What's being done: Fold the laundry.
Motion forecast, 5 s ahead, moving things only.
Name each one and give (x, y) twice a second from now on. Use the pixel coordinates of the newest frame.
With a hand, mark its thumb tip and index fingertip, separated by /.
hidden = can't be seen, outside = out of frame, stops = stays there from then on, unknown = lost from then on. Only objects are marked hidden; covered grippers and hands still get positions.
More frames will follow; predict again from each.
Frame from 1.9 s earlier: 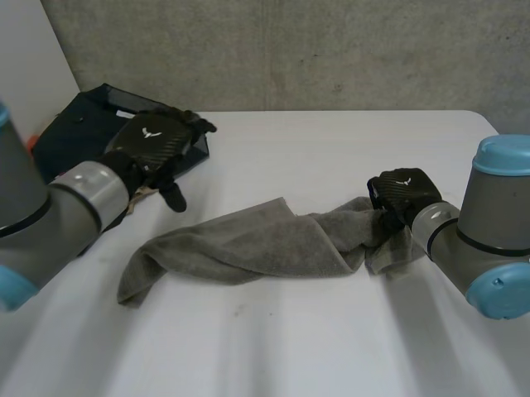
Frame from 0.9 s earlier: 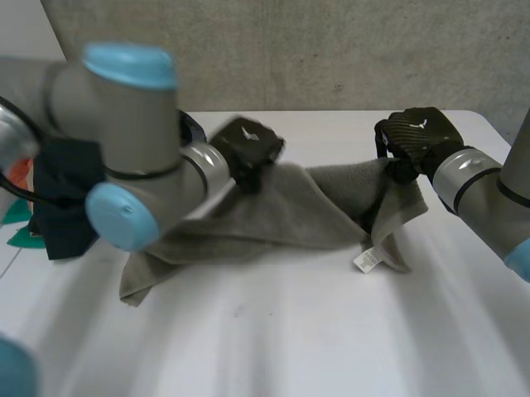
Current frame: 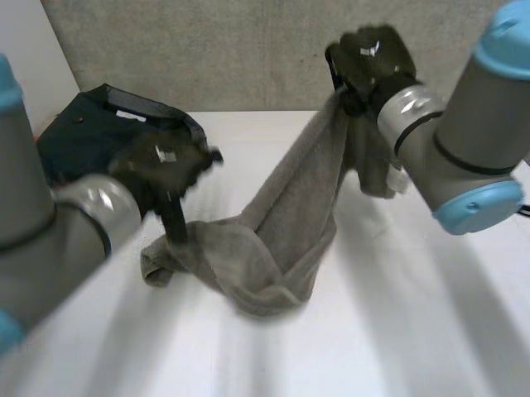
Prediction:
gray towel: (286, 215) (306, 174) (288, 203) (274, 221) (269, 222) (264, 217) (201, 175) (158, 140) (151, 150) (291, 184) (315, 174)
left robot hand: (179, 243)/(219, 160) (259, 247)/(277, 213) (224, 264)/(243, 229) (172, 249)/(187, 212) (128, 227)/(143, 191) (134, 212)/(149, 187) (120, 104)/(131, 84) (89, 36)/(105, 19) outside (95, 154)/(132, 96) (178, 214)/(200, 171)
right robot hand: (350, 110)/(338, 89) (356, 41)/(334, 14) (366, 170)/(344, 141) (380, 232)/(354, 195) (371, 209)/(344, 169) (355, 181)/(339, 161) (384, 107)/(375, 93) (335, 140)/(317, 100) (245, 205)/(226, 175) (319, 162)/(302, 140) (332, 128)/(313, 105)

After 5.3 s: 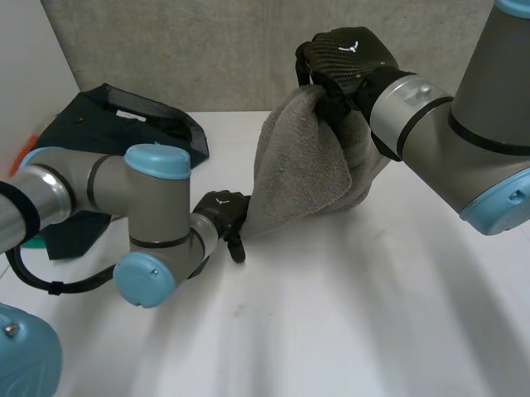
gray towel: (306, 161) (288, 200) (273, 214) (262, 204) (267, 165) (287, 137) (304, 206) (306, 213) (304, 210) (299, 207) (298, 225)
left robot hand: (239, 260)/(250, 227) (194, 245)/(211, 217) (161, 214)/(181, 188) (149, 185)/(169, 161) (150, 163)/(167, 143) (158, 157)/(173, 138) (165, 200)/(178, 181) (160, 187)/(172, 169) (161, 170)/(174, 152) (159, 168)/(172, 150) (153, 216)/(171, 197)
right robot hand: (324, 112)/(304, 87) (334, 162)/(299, 118) (364, 183)/(331, 129) (377, 176)/(363, 143) (388, 155)/(378, 135) (414, 146)/(400, 122) (424, 213)/(402, 179) (429, 248)/(405, 216) (409, 282)/(391, 249) (407, 255)/(393, 235) (436, 262)/(421, 253)

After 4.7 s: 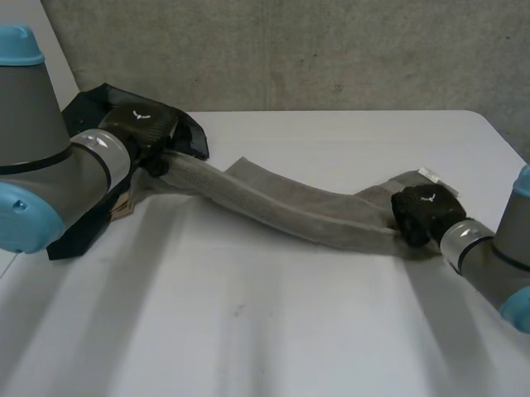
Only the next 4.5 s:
gray towel: (298, 207) (296, 230) (286, 222) (285, 217) (279, 193) (264, 50) (274, 142) (277, 179) (281, 190) (298, 238)
left robot hand: (157, 171)/(170, 154) (153, 225)/(171, 206) (156, 202)/(168, 184) (145, 199)/(159, 180) (114, 154)/(134, 131) outside (150, 212)/(163, 195) (132, 224)/(146, 207) (114, 246)/(134, 227) (115, 247)/(140, 227)
right robot hand: (413, 241)/(400, 228) (435, 270)/(417, 257) (401, 271)/(380, 238) (415, 237)/(402, 220) (471, 138)/(456, 122) outside (441, 197)/(429, 185) (442, 209)/(429, 195) (465, 239)/(449, 228) (487, 250)/(467, 237)

